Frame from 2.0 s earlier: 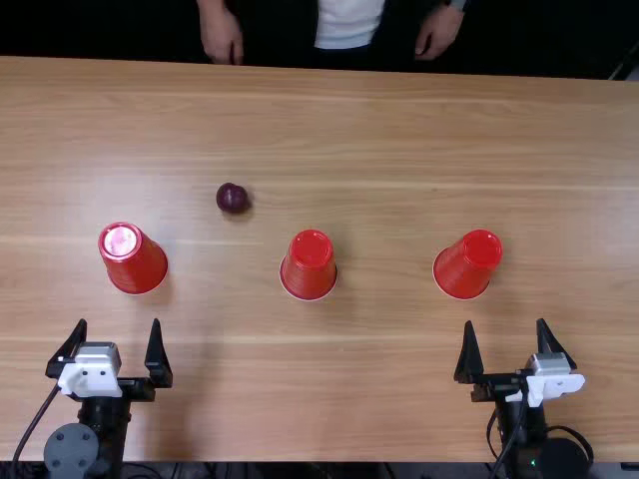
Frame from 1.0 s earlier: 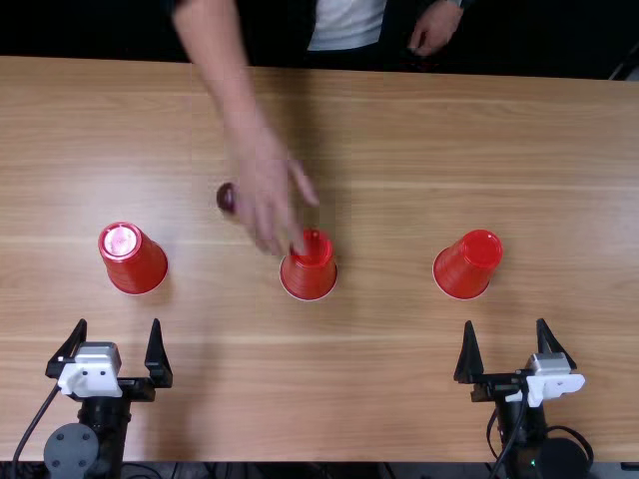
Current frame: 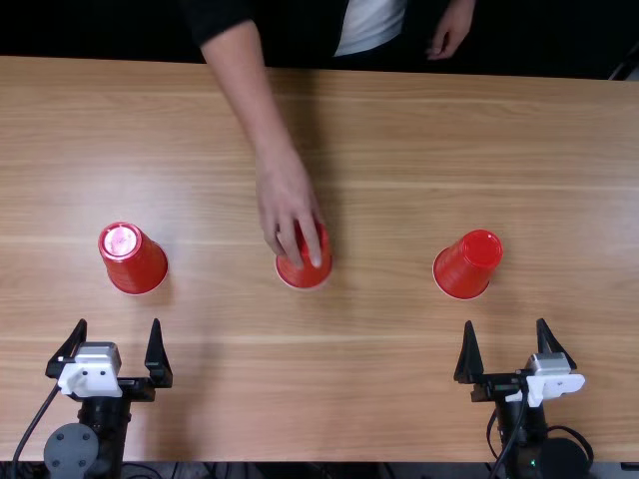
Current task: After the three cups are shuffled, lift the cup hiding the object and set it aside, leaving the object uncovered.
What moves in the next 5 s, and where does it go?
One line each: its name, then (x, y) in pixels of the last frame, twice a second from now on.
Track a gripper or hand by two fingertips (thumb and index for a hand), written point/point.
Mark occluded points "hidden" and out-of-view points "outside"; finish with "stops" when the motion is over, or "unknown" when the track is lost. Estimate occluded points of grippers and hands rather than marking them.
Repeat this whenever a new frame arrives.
red plastic cup: (304, 253) (312, 267) (313, 267) (328, 274) (401, 288) (449, 257) stops
red plastic cup: (466, 264) (466, 264) (466, 264) (451, 255) (368, 232) (287, 264) (295, 264) (278, 262) (229, 254) (180, 245) (151, 243)
red plastic cup: (133, 258) (133, 258) (133, 258) (133, 258) (133, 258) (133, 258) (133, 258) (154, 260) (218, 264) (281, 269) (315, 269)
hand on the left: (323, 226)/(318, 265) (333, 237)/(328, 278) (245, 215)/(234, 250) (256, 212)/(250, 247) (404, 232)/(415, 269) (454, 207)/(468, 232) (372, 203)/(374, 230) (237, 201)/(226, 231) (271, 203)/(269, 237) (305, 206)/(312, 242) (322, 206)/(333, 244)
hand on the right: (433, 52)/(430, 58) (450, 37)/(460, 40) (439, 132)/(452, 155) (424, 194)/(442, 234) (364, 168)/(366, 211) (284, 197)/(275, 238) (319, 187)/(314, 220) (347, 158)/(342, 190) (271, 159)/(266, 202) (195, 160)/(190, 213) (150, 162)/(145, 221)

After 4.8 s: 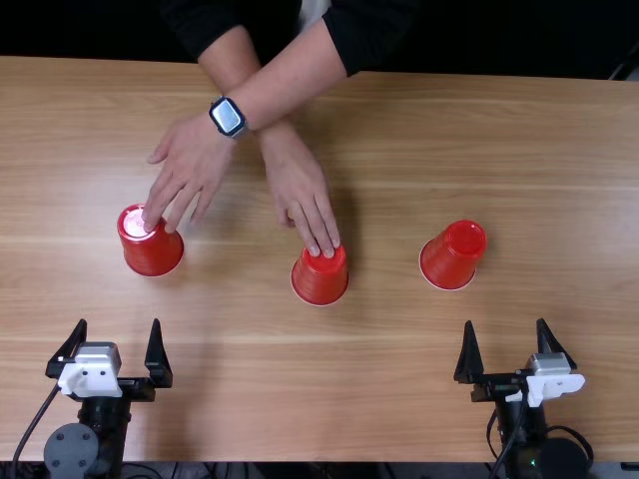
hand on the left: (326, 208)/(337, 245) (314, 195)/(322, 231) (245, 46)/(247, 55) (219, 48)/(211, 60) (223, 52)/(215, 64) (221, 49)/(214, 61) stops
hand on the right: (150, 161)/(145, 220) (163, 155)/(158, 212) (356, 44)/(354, 60) (422, 44)/(421, 52) (435, 55)/(434, 63) (432, 52)/(431, 59) (430, 52)/(429, 59) stops
robot's left gripper: (88, 319)/(157, 319) (88, 319)/(157, 320) (88, 319)/(157, 320) (88, 319)/(157, 319) (91, 319)/(160, 321) (71, 318)/(147, 321) (42, 316)/(125, 313) (27, 318)/(115, 315) (33, 325)/(119, 323) (43, 315)/(125, 313) (44, 310)/(126, 309)
robot's right gripper: (469, 321)/(538, 317) (469, 321)/(538, 317) (469, 321)/(538, 317) (469, 321)/(538, 317) (469, 321)/(539, 317) (501, 316)/(582, 315) (521, 301)/(608, 299) (523, 289)/(611, 286) (503, 303)/(581, 300) (493, 257)/(565, 255) (461, 222)/(525, 217)

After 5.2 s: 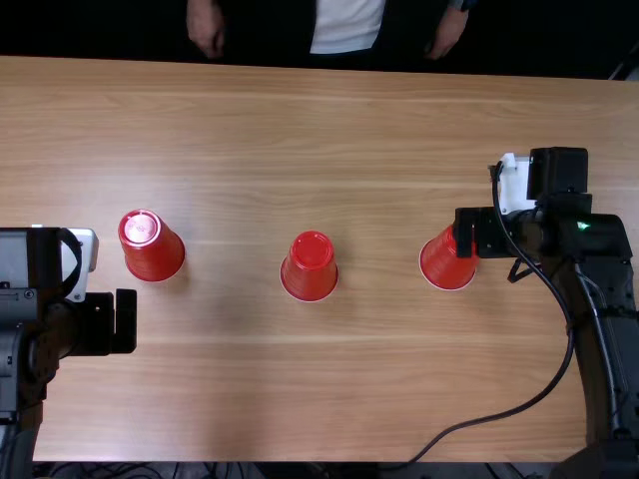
red plastic cup: (452, 254) (452, 254) (452, 254) (455, 251) (487, 231) (518, 222) (515, 273) (512, 313) (508, 314) (505, 314) (503, 314)
hand on the left: (222, 46)/(216, 58) (224, 49)/(216, 60) (237, 40)/(233, 50) (225, 33)/(243, 47) (218, 31)/(225, 46) (213, 30)/(205, 46) outside outside outside outside (185, 4)/(178, 6)
hand on the right: (427, 52)/(428, 58) (430, 52)/(431, 59) (432, 52)/(434, 59) (431, 49)/(433, 56) (431, 51)/(432, 58) (431, 54)/(432, 61) (432, 57)/(433, 64) (430, 57)/(432, 64) (420, 43)/(428, 48) (409, 29)/(423, 32) (426, 25)/(444, 28)
robot's left gripper: (44, 310)/(126, 309) (44, 310)/(126, 309) (44, 310)/(125, 309) (44, 311)/(125, 308) (44, 310)/(126, 308) (44, 311)/(126, 309) (45, 311)/(127, 308) (45, 310)/(127, 309) (45, 311)/(127, 309) (41, 314)/(124, 312) (36, 325)/(121, 322)
robot's right gripper: (453, 226)/(515, 221) (443, 235)/(501, 230) (427, 248)/(479, 242) (437, 247)/(469, 244) (455, 210)/(492, 205) (509, 219)/(548, 220) (508, 280)/(544, 284) (496, 304)/(533, 308) (490, 291)/(542, 298) (513, 255)/(579, 261) (438, 258)/(506, 243)

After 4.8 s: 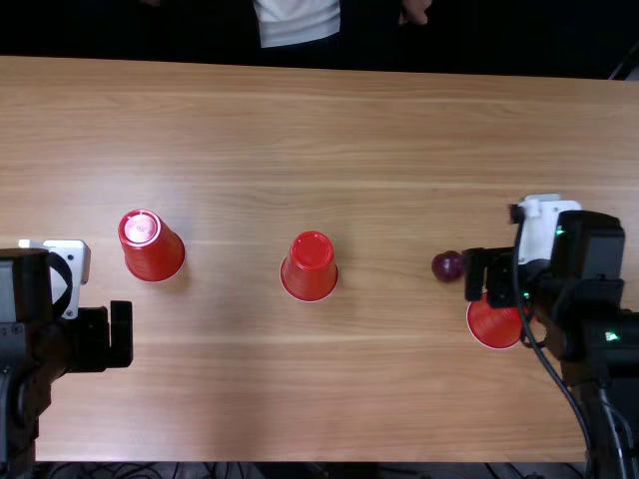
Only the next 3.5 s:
hand on the left: (158, 2)/(151, 5) (226, 6)/(218, 9) (293, 9)/(285, 12) (284, 23)/(274, 25) (267, 21)/(258, 26) (287, 25)/(279, 26) (291, 27)/(282, 27) (270, 41)/(273, 53)
hand on the right: (402, 20)/(420, 23) (461, 33)/(478, 36) (520, 46)/(536, 48) (498, 47)/(514, 47) (485, 40)/(494, 43) (500, 46)/(507, 53) (502, 48)/(507, 54) (489, 50)/(494, 56)
robot's left gripper: (38, 317)/(122, 315) (38, 339)/(122, 336) (37, 348)/(122, 344) (56, 380)/(133, 375) (64, 364)/(138, 360) (82, 323)/(154, 325) (93, 315)/(163, 320) (93, 315)/(163, 321)
robot's right gripper: (464, 252)/(532, 244) (431, 261)/(499, 247) (456, 319)/(528, 305) (487, 368)/(561, 369) (491, 368)/(566, 371) (509, 324)/(589, 327) (484, 316)/(555, 319) (481, 316)/(551, 319)

